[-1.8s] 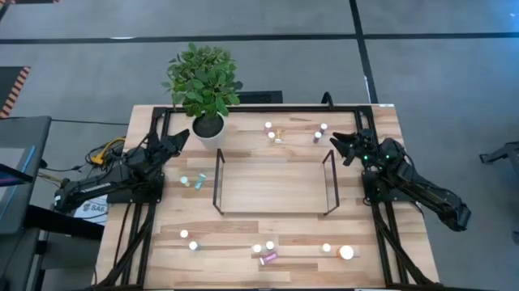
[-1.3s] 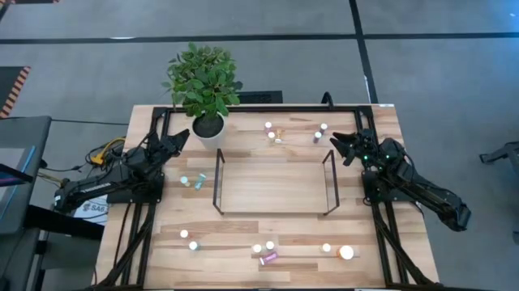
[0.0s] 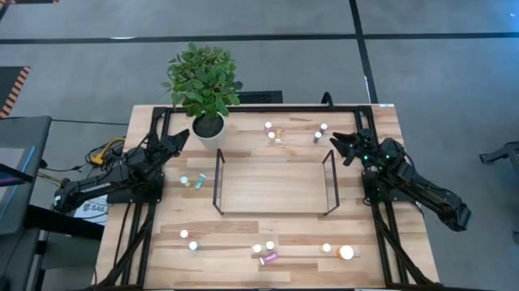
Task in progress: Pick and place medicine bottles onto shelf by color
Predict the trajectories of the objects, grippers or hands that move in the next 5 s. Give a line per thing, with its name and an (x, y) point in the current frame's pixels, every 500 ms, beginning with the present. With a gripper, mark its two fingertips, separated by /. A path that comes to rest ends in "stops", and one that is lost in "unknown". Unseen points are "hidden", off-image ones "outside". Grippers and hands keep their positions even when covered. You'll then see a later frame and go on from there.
robot's left gripper: (190, 134)/(190, 131) (189, 132)/(189, 129) (184, 130)/(184, 126) (194, 136)/(192, 135) (187, 129)/(184, 134) (197, 144)/(202, 154) (202, 155)/(205, 167) (185, 177)/(189, 190) (165, 183)/(173, 195) (162, 187)/(173, 197) (171, 186)/(181, 196)

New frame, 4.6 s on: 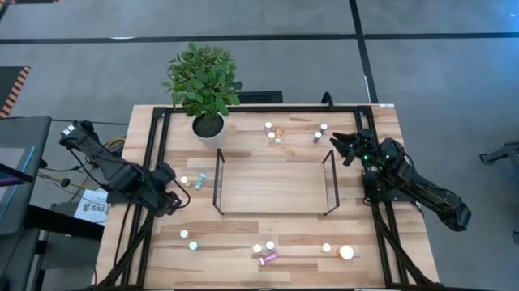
robot's left gripper: (163, 189)/(174, 198) (174, 182)/(184, 193) (177, 177)/(185, 190) (173, 178)/(182, 190) (173, 181)/(183, 192) (177, 178)/(186, 190) (180, 175)/(187, 187) (179, 172)/(188, 184) (180, 174)/(189, 184) (182, 175)/(187, 180) (183, 177)/(186, 180)

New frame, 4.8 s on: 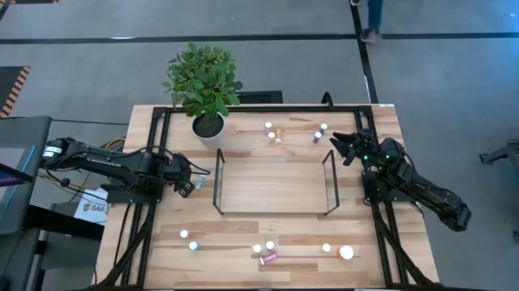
robot's left gripper: (183, 177)/(186, 180) (184, 170)/(187, 174) (187, 147)/(190, 152) (212, 149)/(215, 155) (237, 163)/(239, 169) (244, 168)/(246, 173) (245, 170)/(246, 175) (245, 164)/(246, 170) (248, 164)/(248, 169) (248, 166)/(248, 171) (246, 161)/(247, 171)

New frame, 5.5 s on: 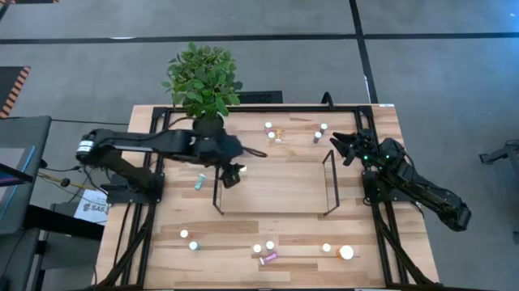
teal medicine bottle: (200, 182) (200, 182) (200, 182) (200, 182) (200, 182) hidden hidden hidden (201, 171) (202, 154) (227, 160)
robot's left gripper: (239, 154)/(243, 165) (192, 160)/(200, 169) (184, 169)/(192, 176) (191, 176)/(200, 181) (194, 178)/(202, 183) (194, 181)/(202, 185) (194, 181)/(199, 184) (197, 182)/(200, 183) (200, 173)/(203, 173) (206, 154)/(206, 155) (218, 154)/(218, 155)
robot's right gripper: (330, 138)/(333, 133) (330, 138)/(333, 133) (330, 138)/(333, 133) (330, 138)/(333, 133) (330, 138)/(333, 133) (330, 138)/(333, 133) (330, 138)/(333, 133) (330, 138)/(333, 133) (330, 138)/(333, 133) (331, 137)/(333, 133) (347, 131)/(341, 129)

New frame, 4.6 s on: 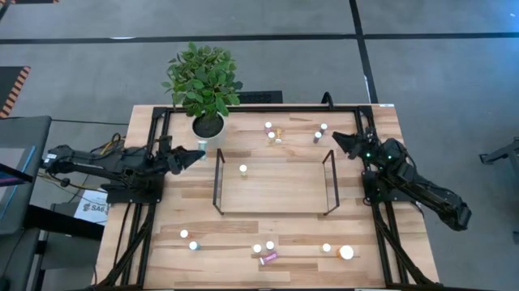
teal medicine bottle: (202, 150) (234, 162) (265, 173) (290, 187) (298, 196) (298, 200) (298, 201) (298, 200) (314, 185) hidden hidden
robot's left gripper: (206, 152)/(206, 153) (222, 153)/(222, 155) (265, 169)/(266, 172) (293, 193)/(294, 196) (298, 200)/(299, 203) (298, 202)/(298, 204) (297, 204)/(297, 206) (298, 202)/(298, 207) (288, 195)/(290, 202) (275, 211)/(278, 218) (264, 209)/(267, 217)
robot's right gripper: (333, 134)/(333, 132) (348, 131)/(343, 128) (333, 154)/(328, 147) (335, 187)/(326, 173) (317, 195)/(309, 180) (301, 203)/(292, 188) (300, 206)/(295, 197) (302, 206)/(297, 198) (314, 189)/(312, 181) (306, 167)/(308, 161) (302, 171)/(305, 165)

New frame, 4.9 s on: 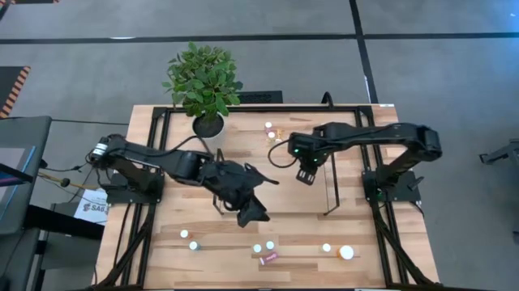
robot's left gripper: (265, 211)/(268, 219) (260, 203)/(263, 212) (259, 203)/(262, 212) (259, 203)/(262, 212) (259, 203)/(262, 212) (260, 199)/(263, 208) (256, 198)/(259, 207) (236, 185)/(240, 195) (213, 168)/(215, 179) (201, 157)/(203, 168) (201, 146)/(205, 157)
robot's right gripper: (303, 170)/(306, 164) (300, 174)/(302, 169) (296, 175)/(297, 169) (296, 176)/(297, 169) (296, 177)/(297, 170) (299, 175)/(300, 163) (308, 148)/(311, 136) (315, 131)/(324, 124) (312, 135)/(323, 131) (313, 134)/(324, 132) (314, 138)/(325, 136)

